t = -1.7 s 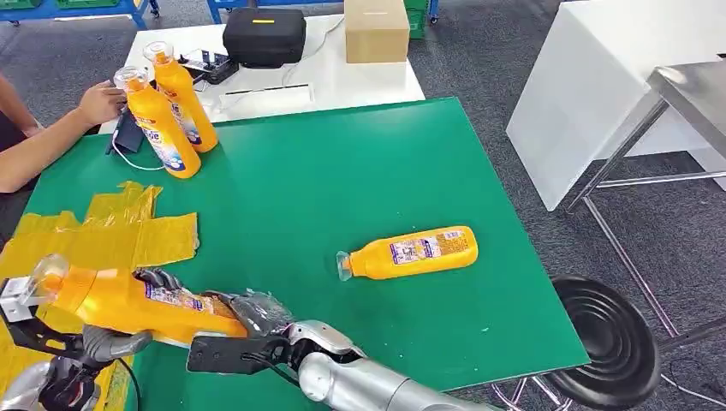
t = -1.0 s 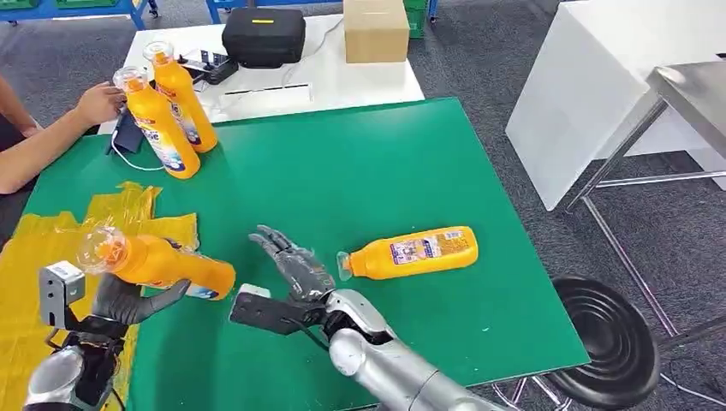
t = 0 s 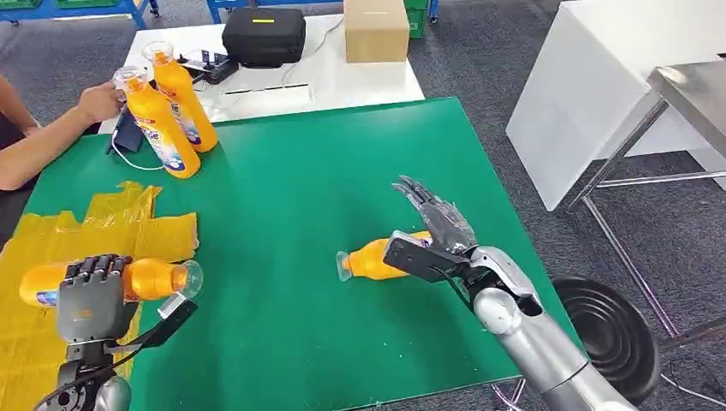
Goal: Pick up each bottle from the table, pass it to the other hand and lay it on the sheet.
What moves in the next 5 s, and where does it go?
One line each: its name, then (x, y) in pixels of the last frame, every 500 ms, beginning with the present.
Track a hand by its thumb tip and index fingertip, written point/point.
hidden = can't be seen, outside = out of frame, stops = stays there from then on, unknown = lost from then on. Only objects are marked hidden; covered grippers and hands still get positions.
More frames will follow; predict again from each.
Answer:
orange detergent bottle: (108, 282) (123, 275) (139, 269) (154, 262) (154, 262) (154, 262) (154, 262) (154, 262) (113, 238) (96, 215) (96, 211)
orange detergent bottle: (411, 253) (411, 253) (411, 253) (411, 253) (413, 261) (413, 263) (415, 265) (421, 265) (425, 267) stops
left robot hand: (135, 302)/(127, 258) (153, 300)/(149, 249) (171, 299)/(170, 240) (188, 297)/(192, 230) (187, 283)/(187, 211) (190, 277)/(190, 206) (193, 284)/(191, 215) (188, 290)/(186, 218) (184, 292)/(182, 221) stops
right robot hand: (392, 241)/(394, 185) (402, 248)/(399, 191) (411, 255)/(405, 198) (421, 262)/(411, 204) (419, 286)/(394, 237) (425, 283)/(396, 237) (432, 283)/(402, 235) (443, 283)/(411, 235) (448, 285)/(415, 237) (451, 286)/(418, 237) (445, 282)/(422, 236)
person's right hand: (112, 83)/(126, 89) (115, 83)/(129, 89) (118, 82)/(132, 89) (120, 82)/(135, 90) (120, 81)/(135, 88) (117, 84)/(129, 90) (68, 107)/(88, 111) (98, 206)/(117, 215) (71, 213)/(66, 237) (67, 197)/(63, 217) (67, 194)/(69, 212)
person's left hand: (48, 129)/(43, 140) (51, 131)/(46, 142) (54, 132)/(49, 143) (57, 134)/(52, 145) (57, 134)/(52, 145) (56, 134)/(52, 145) (54, 135)/(52, 148) (63, 141)/(58, 155) stops

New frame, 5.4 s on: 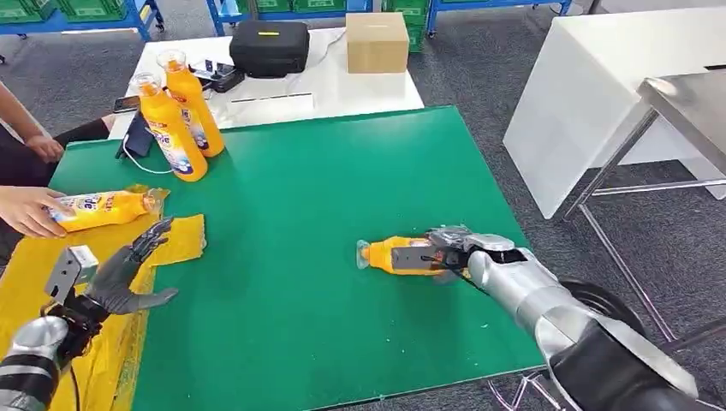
orange detergent bottle: (98, 210) (68, 167) (87, 143) (145, 148) (152, 149) stops
orange detergent bottle: (427, 257) (358, 257) (297, 259) (261, 268) (257, 279) (267, 284) (268, 285) (270, 286) (262, 287) stops
left robot hand: (178, 291)/(172, 218) (198, 286)/(191, 214) (219, 281)/(213, 208) (239, 279)/(238, 205) (245, 284)/(248, 206) (243, 287)/(249, 211) (250, 289)/(260, 229) (256, 292)/(270, 246) (251, 308)/(274, 235) (246, 312)/(272, 232) (247, 306)/(267, 241)
right robot hand: (439, 278)/(425, 235) (367, 289)/(362, 231) (307, 298)/(304, 230) (276, 307)/(269, 238) (270, 317)/(263, 252) (274, 320)/(270, 258) (276, 321)/(271, 258) (278, 321)/(272, 259) (274, 322)/(265, 258) stops
person's right hand: (66, 194)/(73, 212) (50, 176)/(74, 194) (79, 165)/(106, 181) (138, 166)/(159, 181) (140, 168)/(164, 187) (130, 158)/(150, 183) (106, 139)/(123, 154) (82, 119)/(96, 126) (83, 116)/(99, 123) (83, 112)/(100, 119) (85, 111)/(102, 117)

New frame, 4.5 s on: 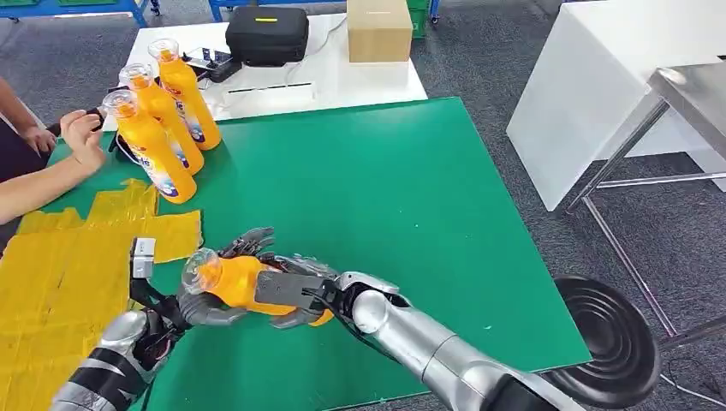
orange detergent bottle: (259, 287) (259, 289) (260, 290) (260, 291) (262, 292) (263, 291) (264, 291) (264, 290) (263, 288) (258, 285) (107, 225)
left robot hand: (246, 312)/(272, 232) (247, 306)/(267, 241) (248, 300)/(263, 251) (243, 295)/(258, 247) (230, 292)/(253, 223) (230, 288)/(251, 220) (234, 281)/(250, 232) (238, 275)/(250, 245) (237, 272)/(247, 246) (234, 269)/(244, 243) (165, 240)/(148, 195)
right robot hand: (272, 322)/(261, 257) (273, 323)/(263, 259) (273, 324)/(264, 261) (274, 325)/(265, 263) (274, 325)/(265, 264) (275, 325)/(266, 263) (275, 324)/(267, 263) (275, 324)/(269, 262) (273, 322)/(269, 258) (272, 315)/(271, 252) (311, 289)/(303, 242)

